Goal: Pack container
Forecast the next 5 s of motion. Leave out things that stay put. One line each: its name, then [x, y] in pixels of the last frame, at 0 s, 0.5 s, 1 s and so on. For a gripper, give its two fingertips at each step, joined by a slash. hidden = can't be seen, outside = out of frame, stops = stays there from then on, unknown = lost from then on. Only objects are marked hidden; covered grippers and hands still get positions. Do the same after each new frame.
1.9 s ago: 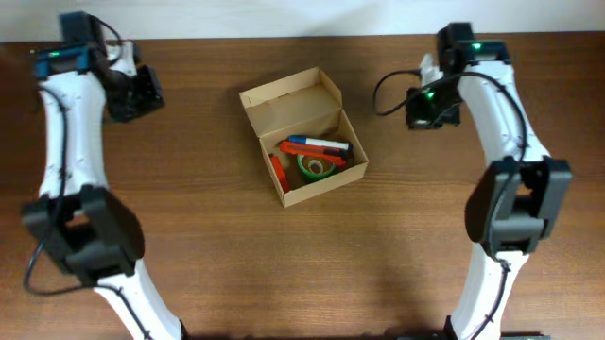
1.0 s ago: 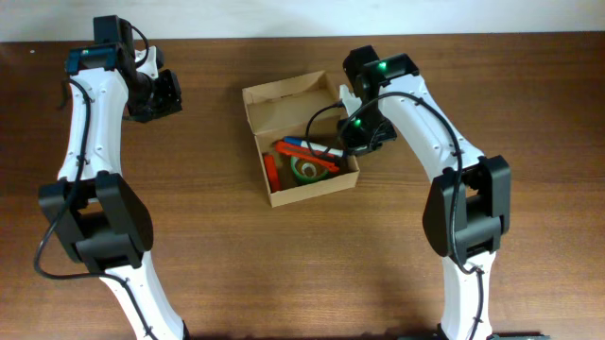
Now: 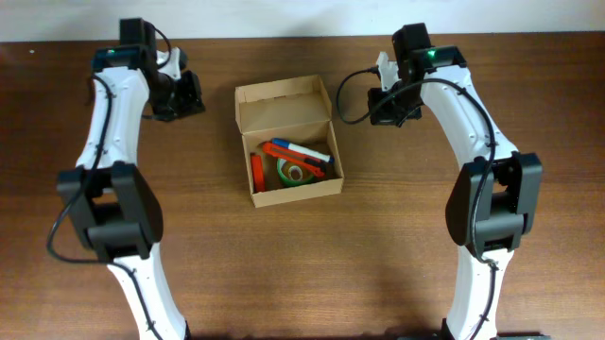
cardboard box with hinged lid: [289, 142] [289, 142] [289, 142] [289, 141] [289, 139] [290, 135] [292, 130] [296, 138] [296, 155] [296, 162] [296, 162]
robot's left gripper: [207, 110]/[207, 110] [233, 120]/[233, 120] [237, 122]/[237, 122] [242, 124]/[242, 124] [247, 112]/[247, 112] [249, 109]/[249, 109] [252, 97]/[252, 97] [256, 87]/[256, 87] [267, 101]/[267, 101] [261, 128]/[261, 128] [239, 118]/[239, 118]
robot's right gripper: [372, 119]/[372, 119] [357, 104]/[357, 104] [348, 100]/[348, 100] [347, 106]/[347, 106] [331, 118]/[331, 118] [321, 112]/[321, 112] [328, 105]/[328, 105] [344, 85]/[344, 85] [340, 97]/[340, 97] [358, 97]/[358, 97] [370, 136]/[370, 136]

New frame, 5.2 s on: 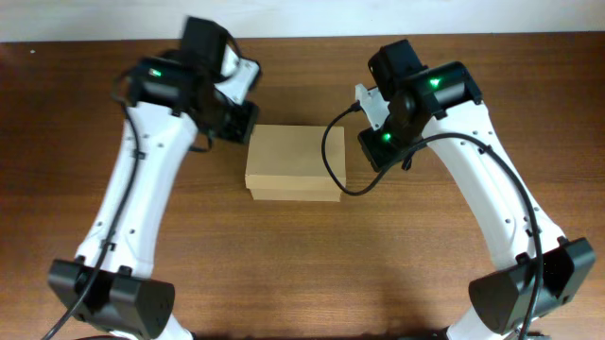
robot's left gripper: [248, 132]/[248, 132] [253, 153]/[253, 153] [253, 168]/[253, 168] [253, 179]/[253, 179] [238, 119]/[238, 119] [124, 87]/[126, 87] [82, 89]/[140, 83] stops
robot's right gripper: [376, 158]/[376, 158] [357, 163]/[357, 163] [339, 172]/[339, 172] [337, 177]/[337, 177] [340, 130]/[340, 130] [424, 74]/[424, 74] [418, 86]/[463, 84] [415, 86]/[466, 83] [416, 57]/[467, 55] [477, 37]/[552, 33] [455, 191]/[516, 189]

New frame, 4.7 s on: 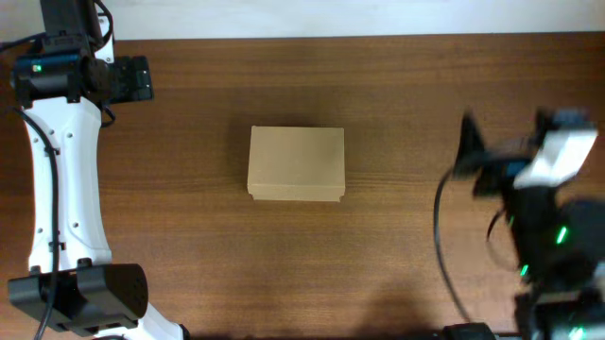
robot's left gripper: [82, 89]/[140, 82] [82, 89]/[140, 82] [82, 89]/[140, 82] [82, 89]/[140, 82] [82, 89]/[140, 82] [81, 89]/[140, 82] [78, 144]/[148, 136] [176, 195]/[228, 210] [180, 203]/[229, 217] [156, 209]/[208, 210] [146, 212]/[198, 208]
robot's right gripper: [465, 125]/[532, 122] [453, 197]/[512, 196] [448, 196]/[503, 199] [442, 196]/[494, 199] [437, 202]/[488, 205] stops

